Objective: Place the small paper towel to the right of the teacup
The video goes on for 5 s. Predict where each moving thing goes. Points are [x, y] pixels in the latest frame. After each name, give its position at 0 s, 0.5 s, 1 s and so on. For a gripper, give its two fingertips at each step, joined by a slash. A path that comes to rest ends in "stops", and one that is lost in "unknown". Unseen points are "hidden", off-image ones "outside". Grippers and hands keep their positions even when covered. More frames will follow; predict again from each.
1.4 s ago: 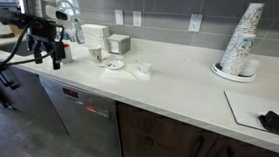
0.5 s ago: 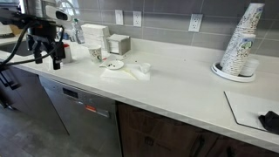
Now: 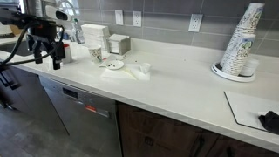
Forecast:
gripper: [57, 69]/[41, 64] [57, 69]/[41, 64] [57, 69]/[41, 64] [58, 68]/[41, 63] [74, 50]/[58, 47] [91, 40]/[76, 37] [104, 39]/[91, 35] [111, 46]/[100, 42] [113, 52]/[105, 47] [114, 55]/[107, 50] [115, 58]/[108, 53]

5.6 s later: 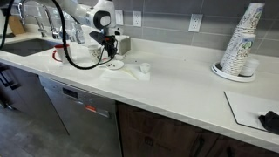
small white paper towel: [109, 61] [109, 60] [109, 60] [109, 60] [109, 61] [109, 61] [109, 61] [109, 61] [106, 58] [108, 55] [115, 52]
gripper: [113, 59]/[110, 57] [112, 56]/[112, 56] [112, 46]/[111, 46] [110, 47]/[109, 47] [113, 54]/[108, 50] [116, 57]/[109, 54] [113, 58]/[111, 57] [112, 58]/[112, 58] [111, 53]/[111, 53] [109, 49]/[109, 48] [113, 41]/[113, 41]

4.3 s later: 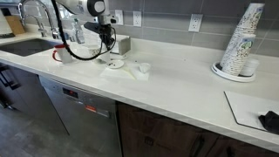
small white paper towel: [105, 56] [112, 53] [120, 49] [127, 46] [137, 50] [146, 53] [151, 58] [156, 65] [159, 70] [162, 73] [161, 77]
gripper: [109, 50]/[109, 50] [111, 44]/[110, 44] [123, 38]/[123, 38] [132, 39]/[132, 39] [132, 39]/[132, 38] [150, 43]/[150, 42] [161, 50]/[161, 50] [164, 58]/[164, 58] [169, 63]/[169, 63] [169, 67]/[170, 67] [167, 64]/[172, 60]

